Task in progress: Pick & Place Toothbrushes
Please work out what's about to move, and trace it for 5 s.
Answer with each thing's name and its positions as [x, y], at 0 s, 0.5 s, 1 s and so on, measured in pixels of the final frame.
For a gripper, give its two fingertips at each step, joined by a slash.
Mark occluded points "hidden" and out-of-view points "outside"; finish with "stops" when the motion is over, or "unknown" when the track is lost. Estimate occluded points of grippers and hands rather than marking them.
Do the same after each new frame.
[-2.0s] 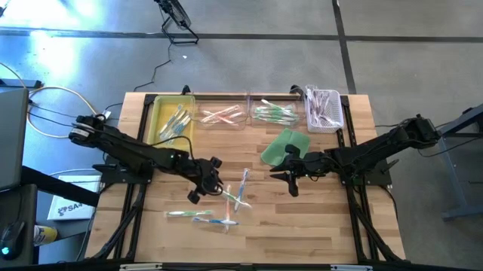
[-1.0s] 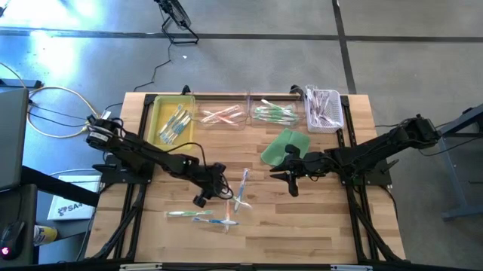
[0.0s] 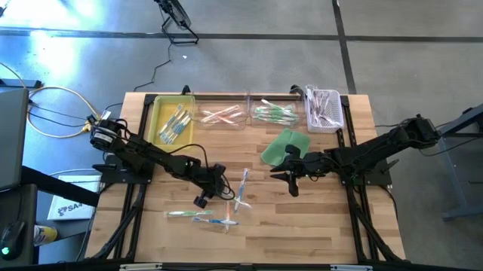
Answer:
green wrapped toothbrush: [235, 199] [235, 199] [235, 199] [239, 199] [249, 184] [256, 147] [256, 120] [253, 112] [250, 103] [251, 107] [252, 111]
robot's left gripper: [223, 192]/[220, 196] [222, 193]/[221, 194] [222, 194]/[221, 195] [226, 194]/[226, 195] [237, 181]/[237, 182] [247, 144]/[247, 145] [250, 124]/[250, 125] [248, 110]/[247, 111] [243, 105]/[243, 106] [246, 112]/[246, 113] [247, 113]/[246, 114]
robot's right gripper: [270, 175]/[270, 171] [270, 175]/[270, 171] [270, 175]/[270, 171] [270, 175]/[270, 171] [271, 172]/[271, 168] [279, 166]/[278, 162] [278, 152]/[278, 148] [270, 132]/[272, 129] [260, 125]/[261, 122] stops

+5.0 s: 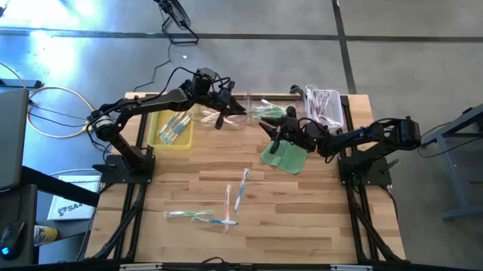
green wrapped toothbrush: [252, 111] [252, 112] [253, 114] [253, 113] [252, 112] [265, 104] [274, 101] [276, 105] [276, 108] [276, 111] [276, 112]
robot's left gripper: [247, 113]/[246, 114] [247, 113]/[246, 114] [248, 115]/[247, 116] [247, 115]/[247, 116] [248, 114]/[247, 116] [241, 97]/[240, 107] [237, 91]/[235, 101] stops
robot's right gripper: [259, 123]/[261, 119] [260, 121]/[265, 113] [256, 119]/[261, 110] [257, 114]/[258, 112] [258, 113]/[258, 112] [266, 104]/[267, 104] [279, 95]/[279, 95] [278, 102]/[278, 102] [276, 102]/[280, 102] [281, 97]/[286, 96] [287, 86]/[292, 84]

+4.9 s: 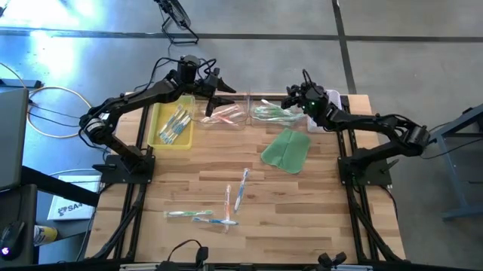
robot's left gripper: [236, 93]/[234, 102] [235, 93]/[234, 102] [235, 100]/[234, 108] [239, 115]/[239, 116] [222, 138]/[222, 138] [221, 149]/[221, 149] [225, 151]/[225, 151] [233, 169]/[233, 169] [238, 176]/[238, 176] [240, 175]/[241, 177] [244, 176]/[245, 178]
robot's right gripper: [287, 88]/[293, 87] [277, 94]/[280, 90] [273, 109]/[274, 106] [269, 126]/[269, 126] [269, 136]/[269, 136] [269, 137]/[269, 137] [269, 145]/[269, 145] [270, 151]/[270, 151] [282, 149]/[282, 149] [291, 153]/[291, 153] [294, 153]/[294, 153]

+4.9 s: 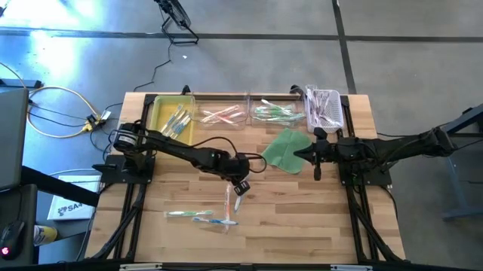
blue wrapped toothbrush: [241, 190] [241, 190] [241, 190] [241, 190] [241, 190] [240, 190] [240, 191] [244, 180] [237, 136] [198, 108] [189, 114]
robot's left gripper: [242, 176]/[243, 178] [256, 176]/[257, 177] [244, 175]/[244, 175] [244, 174]/[246, 177] [243, 170]/[248, 179] [243, 172]/[247, 180] [245, 174]/[247, 179] [257, 171]/[257, 172] [253, 134]/[253, 135] [212, 95]/[213, 95] [185, 101]/[186, 101]

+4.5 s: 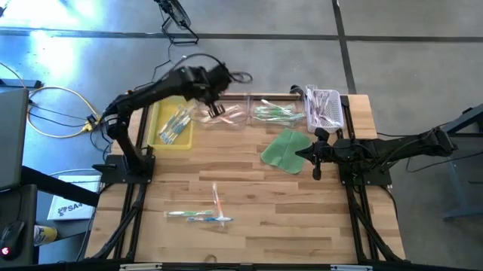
blue wrapped toothbrush: [198, 108] [189, 114] [181, 119] [174, 124] stops
robot's left gripper: [212, 95]/[213, 95] [185, 101]/[186, 101] [177, 107]/[177, 108] [180, 110]/[180, 110] [181, 111]/[181, 112] [178, 109]/[182, 113] [181, 98]/[186, 103] [176, 105]/[180, 110] [185, 119]/[188, 126] [202, 142]/[201, 150] [218, 166]/[217, 174]

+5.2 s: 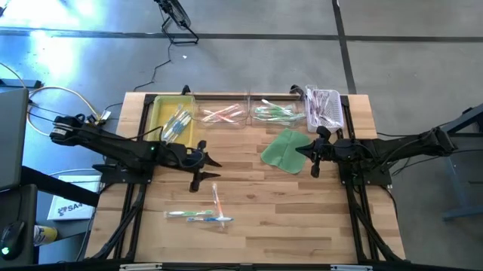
robot's left gripper: [222, 168]/[221, 176] [223, 168]/[222, 176] [222, 167]/[223, 174] [223, 164]/[225, 168] [225, 182]/[227, 183] [209, 181]/[211, 183] [209, 186]/[212, 189] [210, 189]/[220, 195] [210, 180]/[220, 187] stops

